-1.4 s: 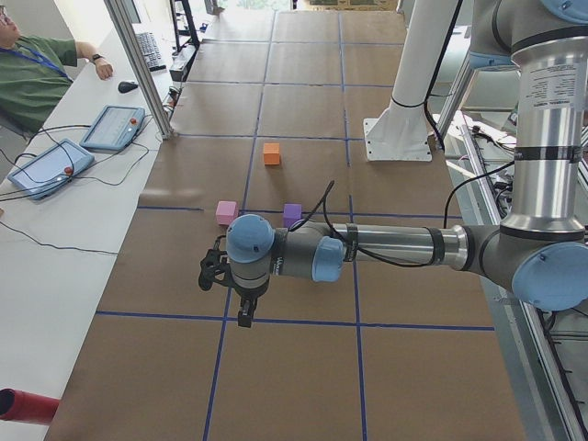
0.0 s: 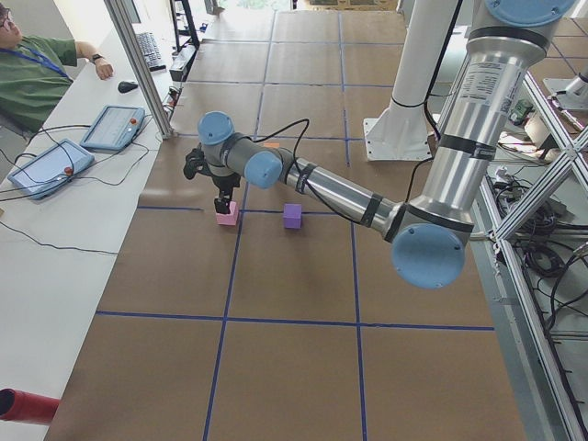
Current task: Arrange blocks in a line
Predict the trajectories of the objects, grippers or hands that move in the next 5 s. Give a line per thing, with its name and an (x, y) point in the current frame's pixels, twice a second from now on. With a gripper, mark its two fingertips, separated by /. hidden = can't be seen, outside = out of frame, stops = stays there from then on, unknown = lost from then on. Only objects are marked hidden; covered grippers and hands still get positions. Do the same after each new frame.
orange block: (272, 154) (272, 154) (272, 154) (272, 154) (272, 154) (269, 160) (262, 173) (256, 186) (255, 199) (259, 214) (259, 216)
black robot gripper: (222, 213)/(226, 203) (239, 169)/(241, 161) (250, 156)/(252, 150) (260, 156)/(261, 148) (266, 159)/(267, 151) (266, 167)/(267, 158) (260, 180)/(262, 170) (255, 192)/(257, 183) (254, 206)/(256, 196) (257, 220)/(259, 210) (250, 228)/(253, 218)

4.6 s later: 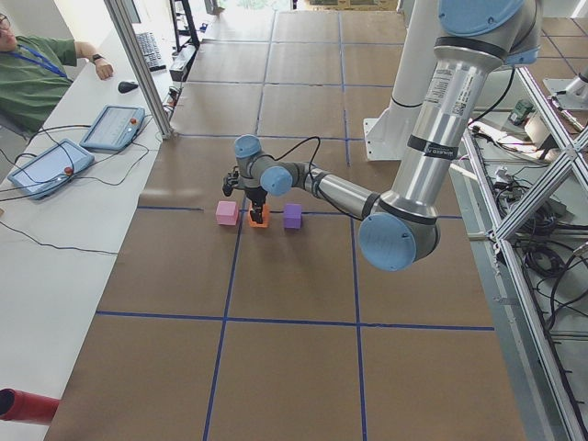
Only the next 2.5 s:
black robot gripper: (257, 222)/(259, 212) (248, 232)/(250, 222) (227, 262)/(231, 250) (233, 306)/(237, 293) (240, 328)/(244, 315) (241, 329)/(244, 316)

